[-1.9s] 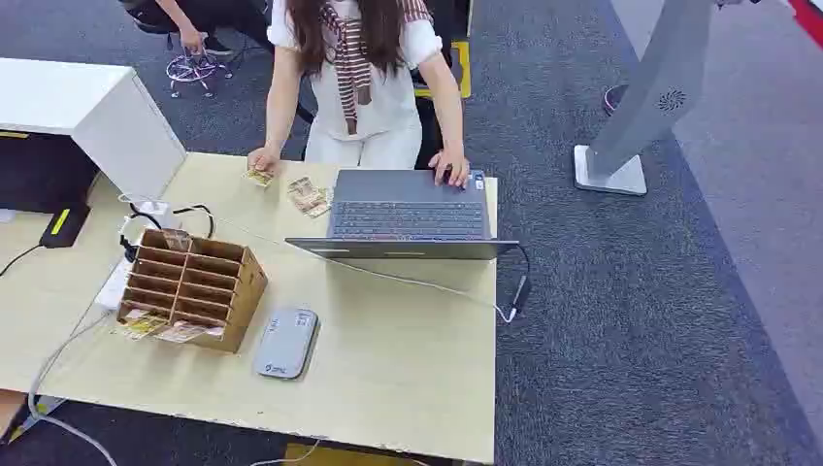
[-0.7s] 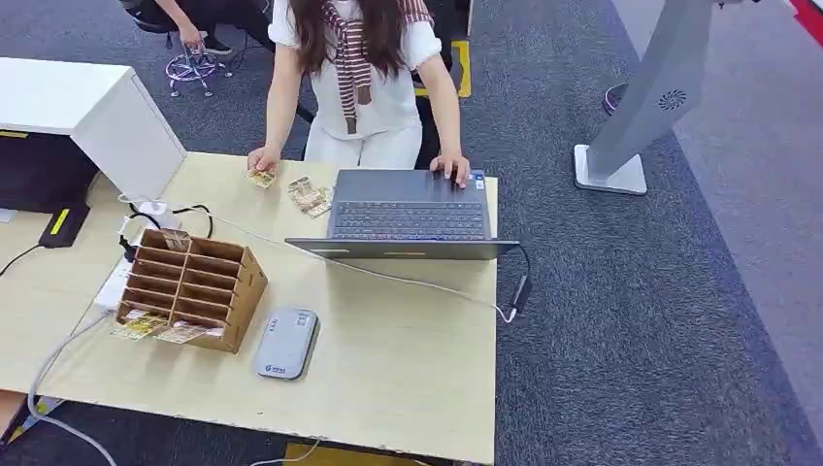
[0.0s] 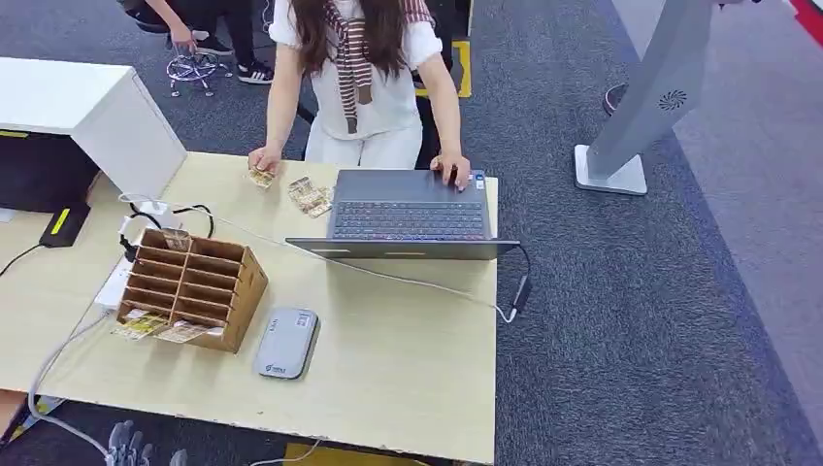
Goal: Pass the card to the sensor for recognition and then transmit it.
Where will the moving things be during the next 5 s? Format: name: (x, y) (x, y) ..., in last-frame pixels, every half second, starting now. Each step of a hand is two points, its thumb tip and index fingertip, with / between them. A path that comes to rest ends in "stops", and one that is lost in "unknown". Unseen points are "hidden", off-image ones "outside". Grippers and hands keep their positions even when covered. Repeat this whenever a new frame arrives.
yellow printed card: (261, 176) (261, 177) (261, 179) (259, 180) (240, 188) (217, 197) (194, 206) (194, 203) (197, 200) (210, 214) (238, 267)
robot hand: (181, 452)/(147, 445) (111, 426)/(37, 412) (113, 373)/(3, 349) (137, 312)/(33, 253) (160, 276)/(79, 205) (183, 246)/(125, 171) (206, 216)/(172, 136) (202, 212)/(182, 155) (199, 207)/(188, 173) (207, 219)/(200, 203) (235, 270)/(232, 255)
human hand on the left: (262, 169)/(253, 173) (262, 169)/(253, 174) (261, 170)/(252, 174) (260, 171)/(251, 175) (240, 178)/(232, 181) (216, 186)/(208, 188) (192, 194)/(184, 196) (195, 193)/(187, 195) (244, 178)/(233, 183) (345, 161)/(334, 170) (426, 169)/(421, 179)
human hand on the right: (432, 166)/(445, 183) (433, 165)/(441, 181) (433, 163)/(437, 179) (432, 161)/(436, 177) (431, 162)/(437, 175) (430, 163)/(439, 173) (430, 163)/(441, 171) (430, 163)/(441, 172) (429, 163)/(441, 173) (427, 160)/(437, 169) (421, 161)/(429, 167)

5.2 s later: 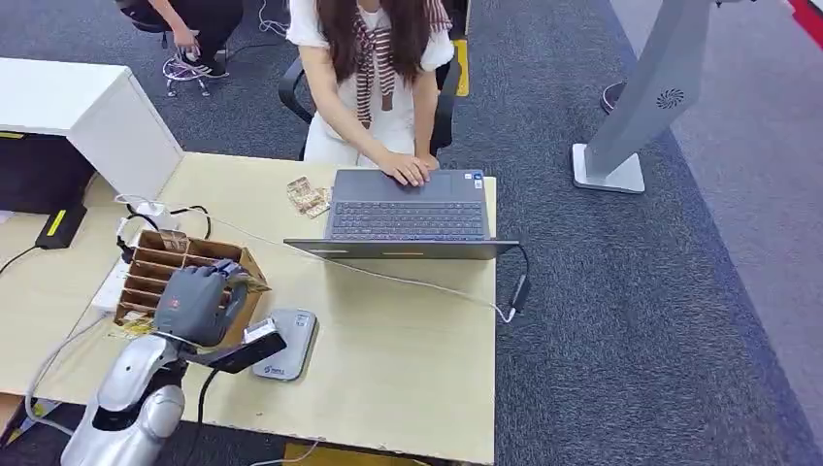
yellow printed card: (246, 281) (264, 283) (295, 290) (302, 305) (293, 301) (281, 287) (269, 272) (237, 219) (194, 141) (188, 134) (292, 187)
robot hand: (242, 283)/(239, 269) (261, 290)/(259, 272) (292, 295)/(294, 277) (300, 311)/(303, 292) (291, 308)/(294, 289) (278, 293)/(281, 276) (266, 279)/(268, 263) (234, 225)/(232, 208) (190, 146)/(182, 126) (190, 143)/(181, 122) (219, 192)/(193, 111)
human hand on the left: (428, 173)/(423, 183) (428, 173)/(422, 183) (427, 173)/(420, 184) (426, 174)/(419, 185) (427, 172)/(421, 185) (429, 170)/(424, 185) (431, 168)/(427, 184) (355, 149)/(351, 167) (227, 118)/(221, 139) (203, 130)/(197, 140) (287, 175)/(273, 179)

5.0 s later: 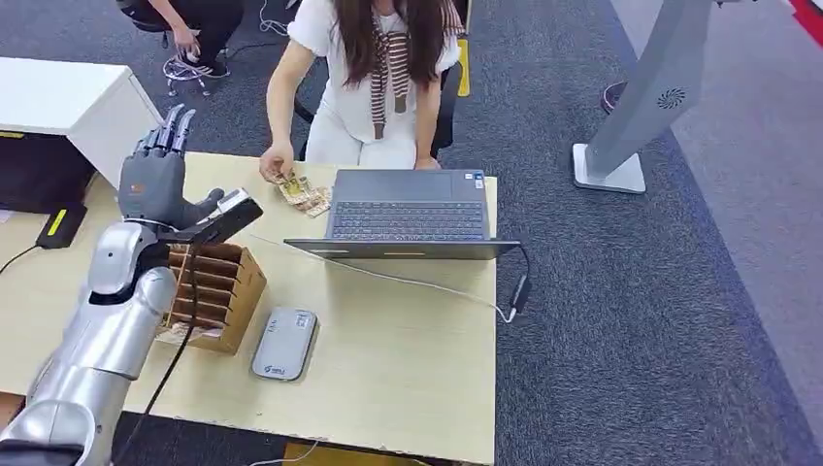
robot hand: (219, 192)/(193, 111) (244, 309)/(212, 232) (224, 331)/(197, 255) (204, 353)/(181, 278) (184, 375)/(166, 301) (180, 371)/(160, 298) (176, 368)/(155, 297) (176, 362)/(154, 291) (177, 357)/(154, 286) (179, 355)/(158, 284) (172, 344)/(168, 308)
human hand on the left: (287, 175)/(273, 179) (408, 156)/(401, 171) (414, 159)/(409, 175) (421, 162)/(416, 180) (428, 165)/(423, 184) stops

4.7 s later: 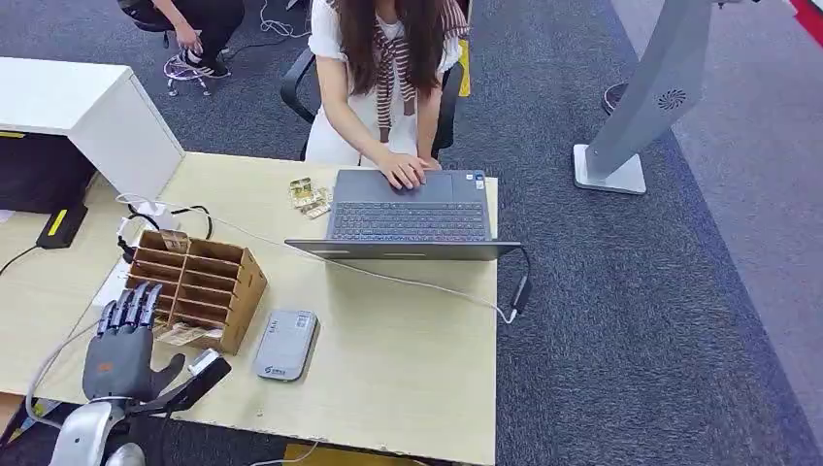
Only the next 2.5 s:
yellow printed card: (139, 326) hidden hidden hidden hidden (159, 228)
robot hand: (180, 355)/(161, 284) (167, 337)/(172, 324) (166, 334)/(170, 323) (166, 307)/(171, 297) (166, 265)/(174, 255) (166, 223)/(176, 214)

